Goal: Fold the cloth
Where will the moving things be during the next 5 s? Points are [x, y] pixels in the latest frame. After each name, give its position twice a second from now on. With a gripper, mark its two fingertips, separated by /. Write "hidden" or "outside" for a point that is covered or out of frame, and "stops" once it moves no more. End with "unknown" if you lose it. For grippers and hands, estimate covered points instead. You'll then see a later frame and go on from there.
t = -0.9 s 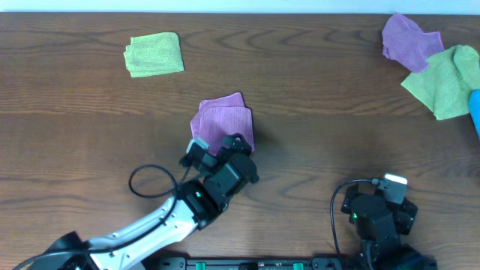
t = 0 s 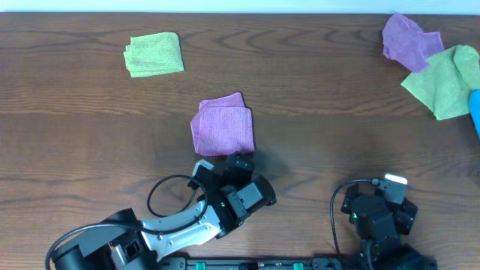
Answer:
folded purple cloth: [223, 126] [223, 126] [223, 126] [222, 113] [222, 110] [219, 100] [190, 64] [138, 32] [139, 13] [143, 24] [152, 33]
robot's left gripper: [226, 181]/[238, 154] [220, 185]/[231, 158] [219, 161]/[224, 134] [222, 133]/[222, 125] [223, 125]/[223, 124] [217, 106]/[217, 105] [191, 52]/[191, 51] [135, 15]/[135, 14] outside [138, 8]/[138, 7] [149, 18]/[149, 17]

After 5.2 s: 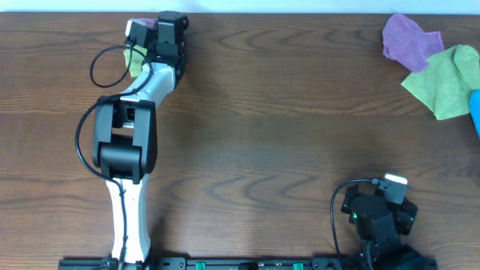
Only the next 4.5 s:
robot's left gripper: [158, 30]/[158, 30] [155, 48]/[155, 47] [149, 52]/[149, 50] [146, 70]/[153, 40] [149, 84]/[168, 54] [92, 135]/[134, 118] [118, 195]/[153, 185] [118, 202]/[153, 193] [115, 197]/[151, 189] [115, 196]/[151, 189]

